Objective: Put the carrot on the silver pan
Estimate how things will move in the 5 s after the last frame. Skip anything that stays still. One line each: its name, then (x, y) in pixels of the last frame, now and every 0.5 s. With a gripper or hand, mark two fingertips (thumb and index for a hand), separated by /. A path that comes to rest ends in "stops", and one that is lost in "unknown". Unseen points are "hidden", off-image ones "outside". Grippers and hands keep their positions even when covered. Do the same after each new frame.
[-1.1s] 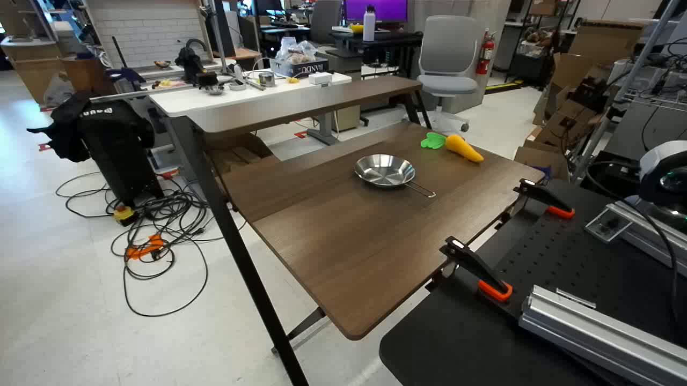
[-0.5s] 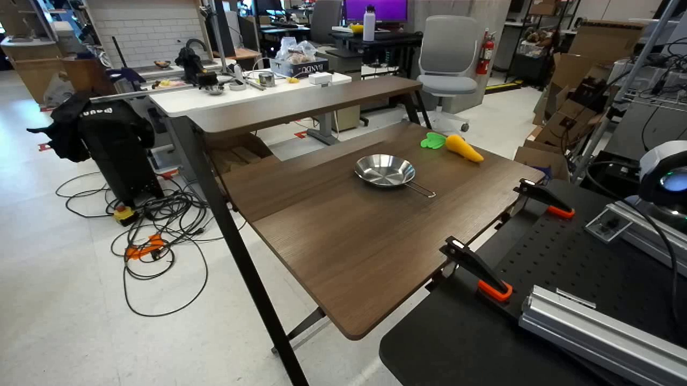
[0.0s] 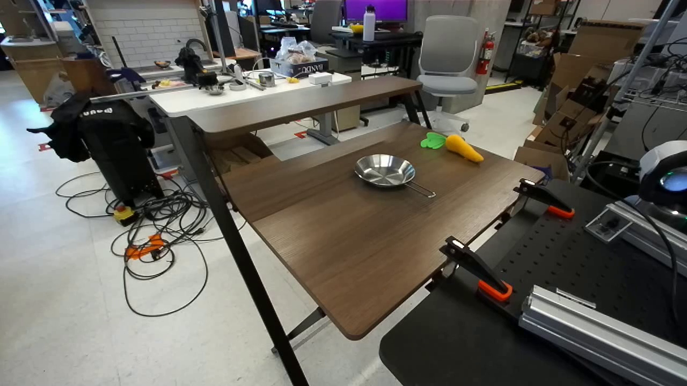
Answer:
orange plush carrot with green leaves: (455, 146) (455, 146) (455, 146) (455, 146) (455, 146) (455, 146) (454, 145) (445, 135) (430, 115) (412, 108) (393, 120)
human hand: outside outside outside outside (623, 72)/(604, 90) (618, 84)/(600, 100) (631, 73)/(609, 89) (660, 40)/(638, 57) (679, 21)/(658, 39) (673, 27)/(649, 45) (659, 41)/(633, 60)
gripper: outside (542, 49)/(513, 54) (513, 93)/(484, 101) (490, 109)/(462, 118) (482, 119)/(455, 128) (474, 135)/(449, 145) (461, 146)/(448, 151) (447, 136)/(443, 138) (433, 113)/(429, 114) (413, 108)/(410, 110) (393, 120)/(389, 121)

